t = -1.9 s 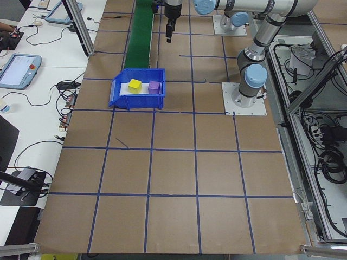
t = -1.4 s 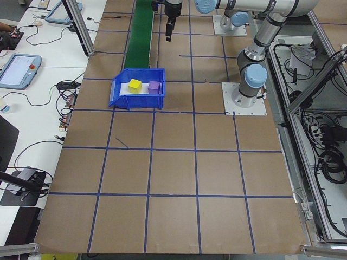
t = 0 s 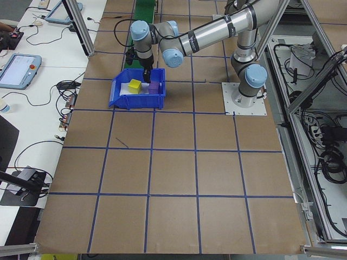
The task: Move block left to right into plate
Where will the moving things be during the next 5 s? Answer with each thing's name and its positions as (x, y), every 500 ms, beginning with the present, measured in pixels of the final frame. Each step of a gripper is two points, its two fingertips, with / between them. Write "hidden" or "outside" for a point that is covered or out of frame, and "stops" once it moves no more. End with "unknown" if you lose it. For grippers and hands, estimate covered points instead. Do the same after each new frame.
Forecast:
purple block: (154, 87) (154, 87) (154, 87) (154, 87) (150, 72) (145, 56) (142, 49) (141, 51) (140, 50) (138, 49) hidden
black robot gripper: (147, 83)/(148, 78) (148, 86)/(149, 81) (149, 90)/(151, 84) (151, 93)/(152, 87) (147, 76)/(149, 70) (143, 58)/(146, 52) (140, 49)/(143, 44) (138, 52)/(142, 47) (131, 54)/(136, 48) (125, 61)/(131, 54) (127, 75)/(132, 68)

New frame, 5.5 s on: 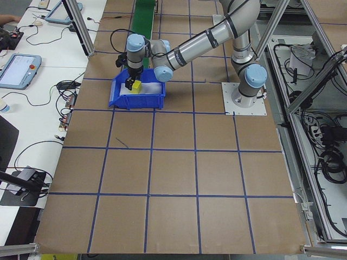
purple block: hidden (140, 36) (140, 34) (141, 31) hidden hidden hidden hidden hidden hidden (143, 13)
yellow block: (135, 86) (135, 86) (135, 86) (135, 87) (136, 76) (137, 61) (138, 46) (138, 48) (138, 54) (139, 50) (139, 47)
black robot gripper: (128, 89)/(134, 82) (129, 88)/(135, 81) (130, 89)/(135, 83) (131, 91)/(135, 85) (132, 80)/(137, 74) (134, 65)/(139, 59) (136, 49)/(140, 43) (135, 49)/(140, 43) (137, 54)/(141, 48) (149, 51)/(152, 45) (160, 48)/(161, 42)

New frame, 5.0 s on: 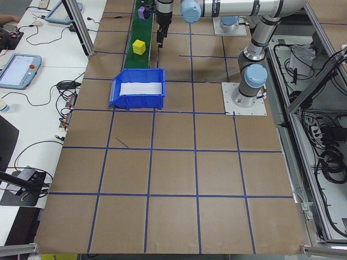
purple block: (143, 13) (144, 11) (144, 8) (144, 6) (145, 4) hidden hidden hidden hidden hidden hidden
yellow block: (139, 47) (139, 44) (140, 41) (140, 38) (140, 35) (141, 32) (141, 29) (142, 26) (142, 23) (143, 21) (143, 18)

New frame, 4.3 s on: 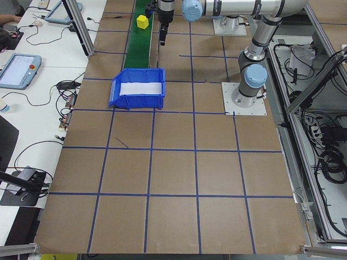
yellow block: (143, 22) (143, 19) (143, 17) (144, 14) (144, 11) (144, 9) (145, 7) (145, 5) (145, 3) hidden hidden

